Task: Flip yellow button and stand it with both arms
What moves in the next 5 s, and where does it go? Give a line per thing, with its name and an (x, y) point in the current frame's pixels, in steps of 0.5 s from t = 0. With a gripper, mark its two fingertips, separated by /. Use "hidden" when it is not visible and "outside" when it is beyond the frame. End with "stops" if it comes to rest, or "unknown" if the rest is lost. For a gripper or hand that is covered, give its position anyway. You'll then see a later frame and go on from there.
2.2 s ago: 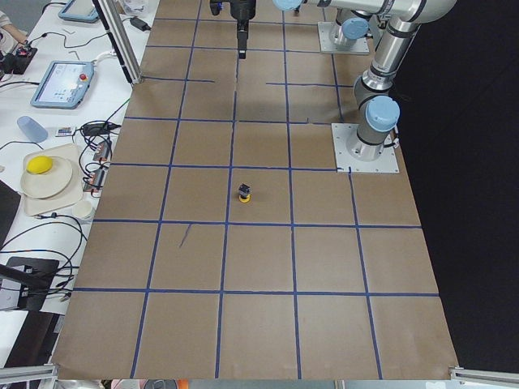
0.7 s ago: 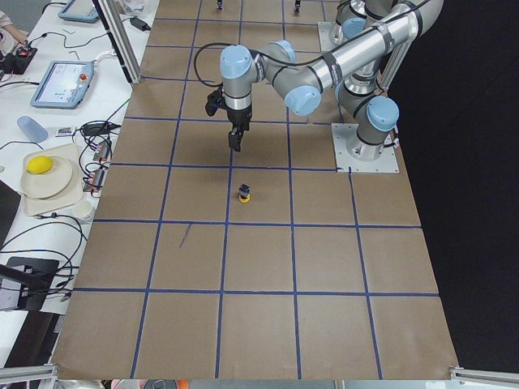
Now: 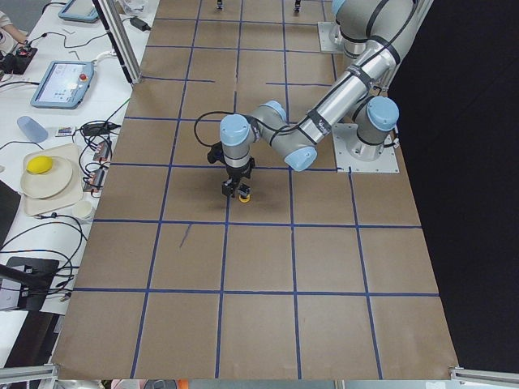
robot's left gripper: (234, 196)/(248, 179) (238, 199)/(251, 182) (240, 197)/(246, 189) (236, 181)/(242, 175) (239, 118)/(242, 111) (246, 49)/(247, 40) (252, 5)/outside outside stops

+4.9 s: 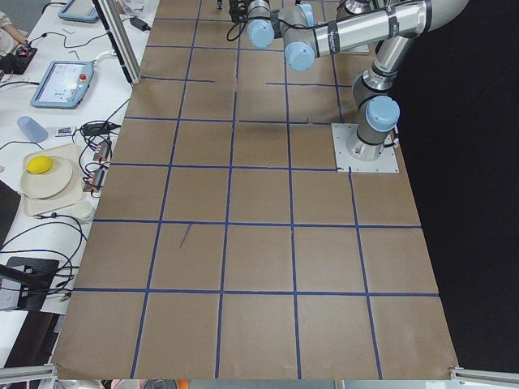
robot's left gripper: outside outside outside outside (257, 2)/outside (255, 25)/outside (243, 60)/(245, 37) (240, 74)/(243, 57) (242, 69)/(245, 54) (241, 65)/(243, 50) (240, 65)/(241, 49)

